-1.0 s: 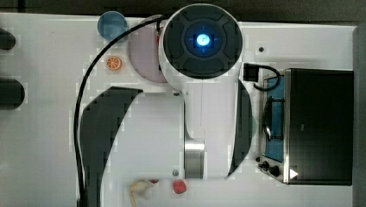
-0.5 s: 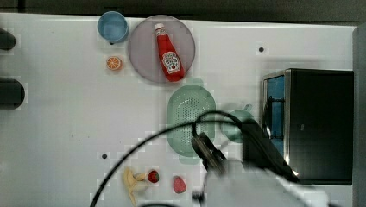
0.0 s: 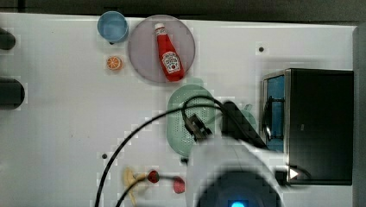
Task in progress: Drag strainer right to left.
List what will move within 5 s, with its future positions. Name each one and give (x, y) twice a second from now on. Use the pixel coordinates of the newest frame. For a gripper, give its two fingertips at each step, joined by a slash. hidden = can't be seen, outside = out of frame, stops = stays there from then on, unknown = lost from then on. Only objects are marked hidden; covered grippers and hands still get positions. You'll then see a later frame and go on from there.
green oval strainer: (191, 121) (191, 121) (191, 121) (189, 120) (185, 120) (180, 119) (159, 125) (131, 124) (120, 124) (102, 125) (86, 126)
gripper: (224, 163)/(199, 129) (201, 149)/(188, 123) (192, 137)/(186, 111) (190, 143)/(187, 120) (181, 140)/(178, 118) (163, 137)/(161, 115) (142, 141)/(142, 118) (121, 140)/(120, 117) (105, 137)/(105, 114) (92, 139)/(93, 116) (69, 141)/(70, 118)

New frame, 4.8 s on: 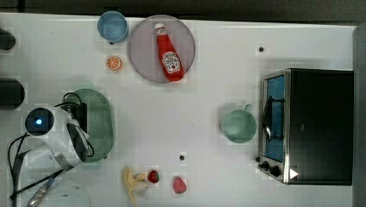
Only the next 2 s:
green oval strainer: (90, 125) (82, 127) (77, 128) stops
gripper: (76, 138)/(77, 115) (65, 142)/(65, 118) (68, 137)/(65, 114) (86, 122)/(74, 95) (216, 111)/(197, 74)

